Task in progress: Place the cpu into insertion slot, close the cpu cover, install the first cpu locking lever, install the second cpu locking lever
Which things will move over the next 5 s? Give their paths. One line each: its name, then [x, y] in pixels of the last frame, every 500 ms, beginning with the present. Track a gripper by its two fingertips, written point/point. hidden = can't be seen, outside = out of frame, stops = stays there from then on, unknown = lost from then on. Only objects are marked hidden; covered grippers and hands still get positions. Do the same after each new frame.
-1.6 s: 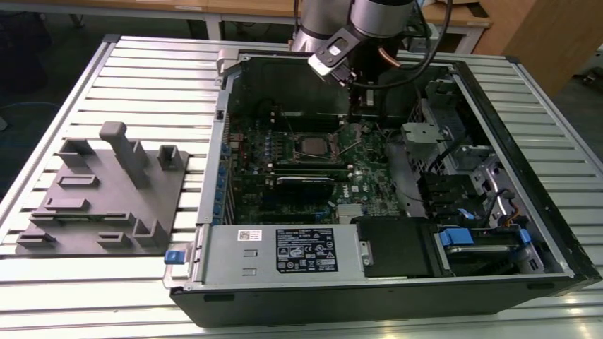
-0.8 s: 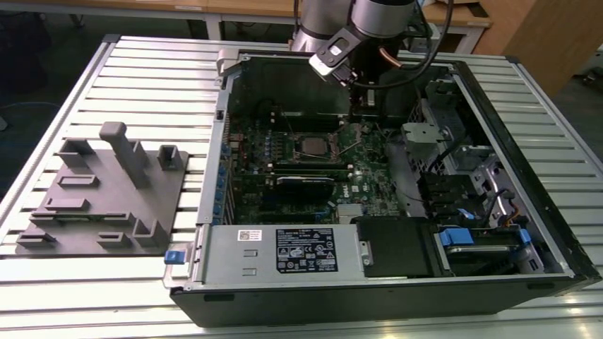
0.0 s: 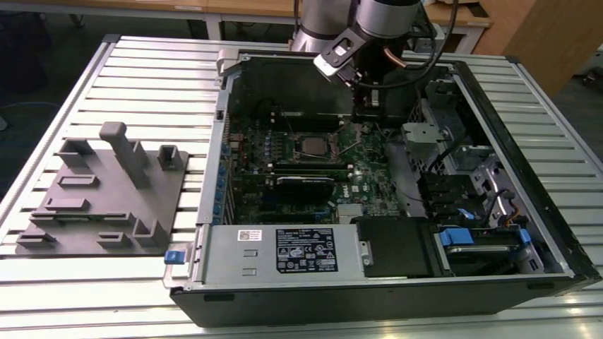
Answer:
gripper: [356, 128]/[356, 128] [358, 128]/[358, 128] [358, 129]/[358, 129] [359, 129]/[359, 129] [359, 130]/[359, 130] [360, 131]/[359, 131] [361, 132]/[361, 131] [364, 132]/[364, 132] [368, 132]/[368, 132] stops

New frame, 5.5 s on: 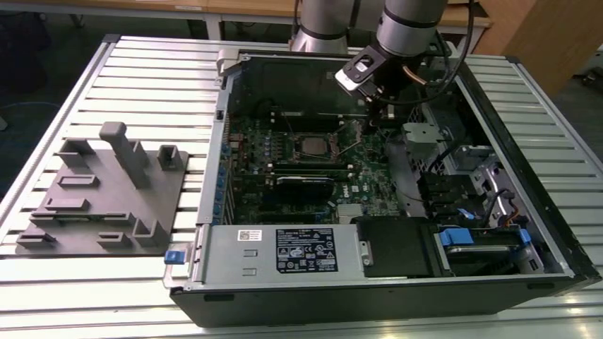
gripper: [369, 137]/[369, 137] [368, 138]/[368, 138] [368, 138]/[368, 138] [367, 138]/[367, 138] [366, 138]/[366, 138] [364, 138]/[364, 138] [363, 138]/[363, 138] [361, 138]/[361, 138] stops

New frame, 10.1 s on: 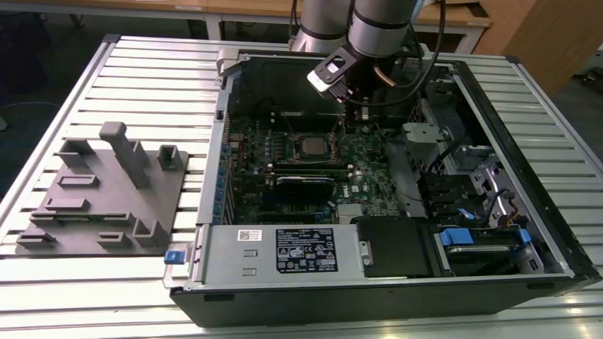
metal CPU socket cover: [336, 133] [335, 133] [334, 133] [333, 133] [332, 133] [331, 133] [330, 133] [328, 133] [327, 133] stops
gripper: [348, 139]/[348, 139] [344, 139]/[344, 139] [343, 139]/[343, 139] [342, 139]/[342, 139] [341, 139]/[341, 139] [339, 139]/[339, 139] [338, 140]/[338, 140] [336, 140]/[336, 140] [334, 141]/[334, 140] [332, 141]/[332, 141] [328, 142]/[328, 141]

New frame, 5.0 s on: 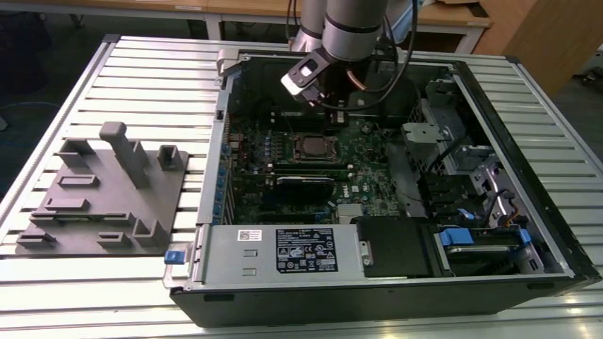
metal CPU socket cover: [323, 135] [321, 136] [319, 137] [319, 137] [319, 137] [319, 138] [317, 142] stops
gripper: [328, 142]/[328, 141] [324, 142]/[324, 142] [322, 142]/[322, 142] [322, 143]/[322, 142] [322, 143]/[322, 143] [322, 143]/[322, 143] [317, 143]/[317, 143] stops

